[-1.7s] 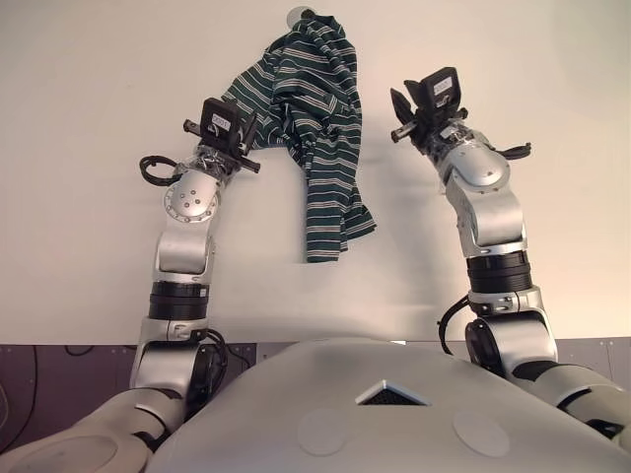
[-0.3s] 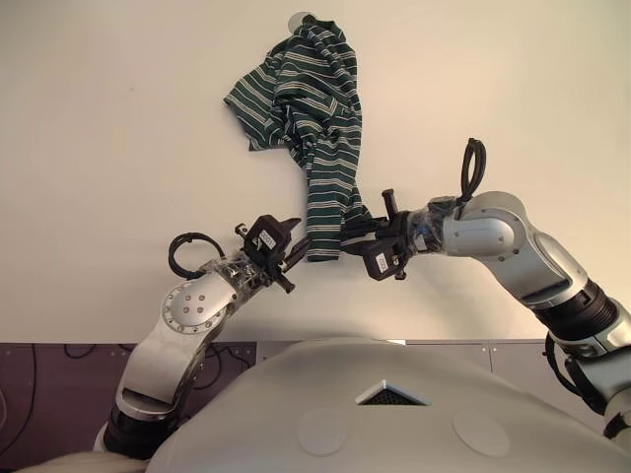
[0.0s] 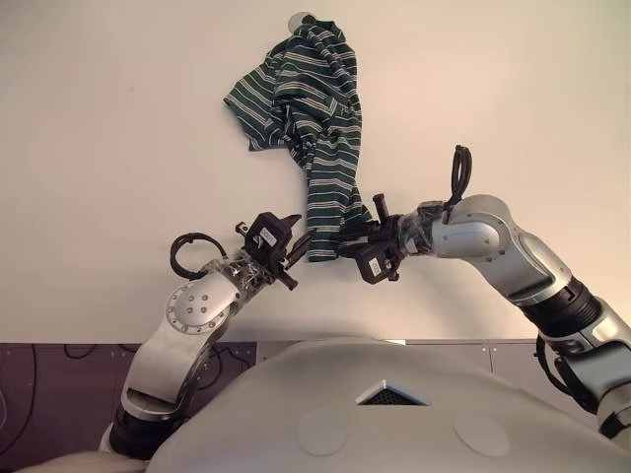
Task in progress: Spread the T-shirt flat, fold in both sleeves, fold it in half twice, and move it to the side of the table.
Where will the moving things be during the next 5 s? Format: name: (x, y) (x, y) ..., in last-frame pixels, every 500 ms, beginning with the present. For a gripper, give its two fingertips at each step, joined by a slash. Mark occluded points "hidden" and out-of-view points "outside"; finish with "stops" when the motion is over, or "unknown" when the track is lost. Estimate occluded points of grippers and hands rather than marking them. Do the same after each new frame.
green striped T-shirt: (310, 122) (309, 122) (309, 122) (309, 122) (307, 121) (305, 114) (308, 91) (307, 82) (305, 85) (317, 74) (306, 30)
left gripper: (302, 216)/(313, 235) (301, 212)/(312, 231) (301, 207)/(312, 227) (300, 207)/(310, 228) (274, 169)/(288, 187) (259, 131)/(279, 146) (312, 153)/(339, 167) (352, 149)/(369, 171) (333, 160)/(339, 172) (259, 118)/(262, 123) outside
right gripper: (335, 251)/(337, 235) (332, 245)/(333, 232) (329, 239)/(329, 230) (330, 238)/(325, 226) (310, 167)/(307, 155) (287, 89)/(288, 80) outside outside outside outside outside

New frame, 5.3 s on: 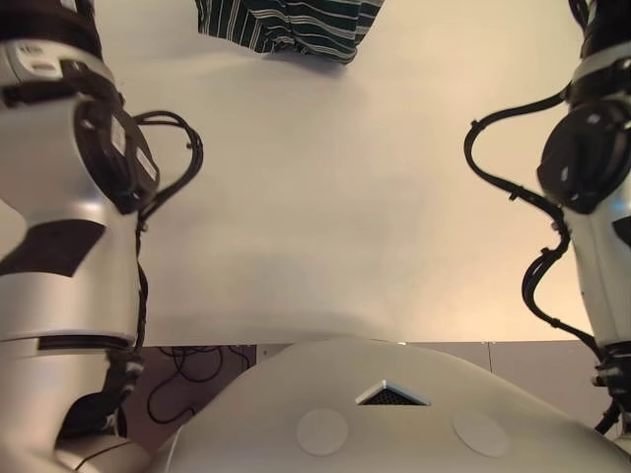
green striped T-shirt: (291, 2) (320, 0) (317, 30) (336, 211) (337, 211) (337, 211) (350, 194) (363, 178) (368, 171) stops
left gripper: outside outside outside (270, 282)/(269, 292) (235, 223)/(238, 240) (248, 127)/(252, 132) (243, 119)/(247, 124) (237, 112)/(241, 116) (245, 105)/(249, 113) (260, 90)/(264, 96) (273, 72)/(279, 77)
right gripper: outside outside outside (453, 305)/(451, 297) (451, 271)/(447, 252) (381, 136)/(379, 129) (411, 98)/(413, 92) (441, 60)/(448, 54) (424, 70)/(434, 65) (428, 80)/(437, 75) (454, 102)/(460, 94)

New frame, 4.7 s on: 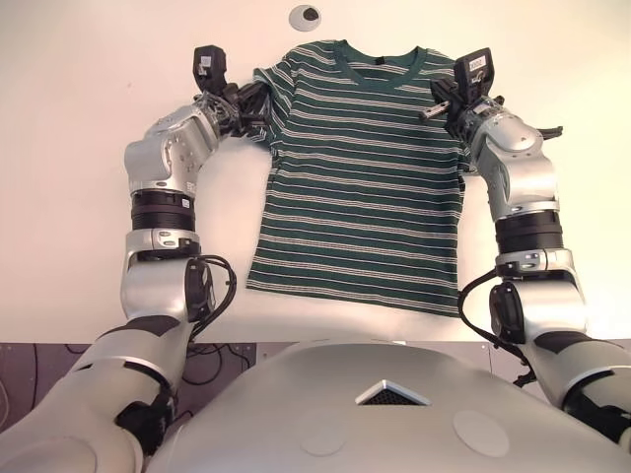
green striped T-shirt: (370, 171) (370, 173) (371, 174) (368, 176) (364, 178) (364, 179) (365, 179) (365, 176) (365, 170) (363, 157) (364, 135)
left gripper: (265, 84)/(269, 89) (278, 64)/(286, 68) (285, 50)/(297, 54) (277, 58)/(289, 62) (265, 98)/(278, 111) (246, 208)/(251, 238) (262, 236)/(256, 264) (271, 248)/(266, 261) (274, 227)/(273, 233) (275, 166)/(275, 171) (252, 73)/(258, 78)
right gripper: (430, 84)/(439, 79) (469, 114)/(474, 105) (502, 133)/(504, 122) (468, 117)/(469, 110) (424, 140)/(427, 128) (465, 225)/(468, 207) (451, 281)/(447, 264) (433, 289)/(431, 278) (440, 232)/(440, 224) (450, 140)/(451, 131) (442, 58)/(449, 50)

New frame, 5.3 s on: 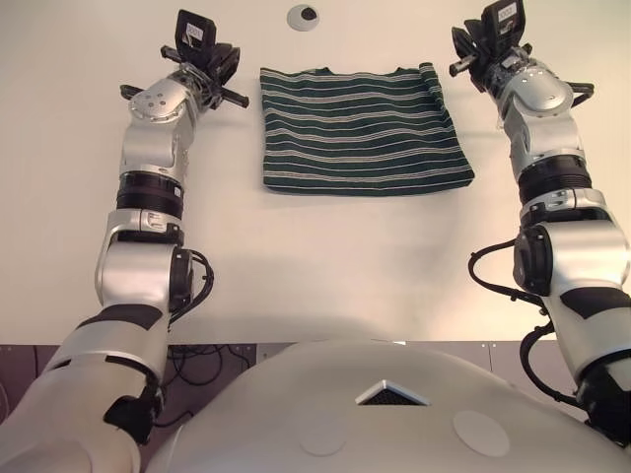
green striped T-shirt: (363, 133) (363, 133) (324, 152) (320, 153) (319, 153) (313, 145) (308, 137) (308, 133) (308, 132) (312, 131) (411, 122)
left gripper: (229, 44)/(240, 48) (327, 167)/(329, 172) (284, 106)/(286, 111) (241, 136)/(245, 152) (259, 192)/(252, 210) (250, 153)/(248, 166) (242, 114)/(244, 121) (220, 76)/(226, 79) (267, 121)/(271, 127) (269, 137)/(271, 142) (237, 84)/(243, 88)
right gripper: (453, 29)/(465, 21) (411, 98)/(414, 92) (358, 205)/(359, 199) (394, 190)/(396, 169) (385, 205)/(383, 184) (374, 158)/(373, 143) (363, 110)/(363, 102) (369, 72)/(368, 66) (338, 91)/(337, 86) (339, 92)/(338, 86) (430, 115)/(432, 110)

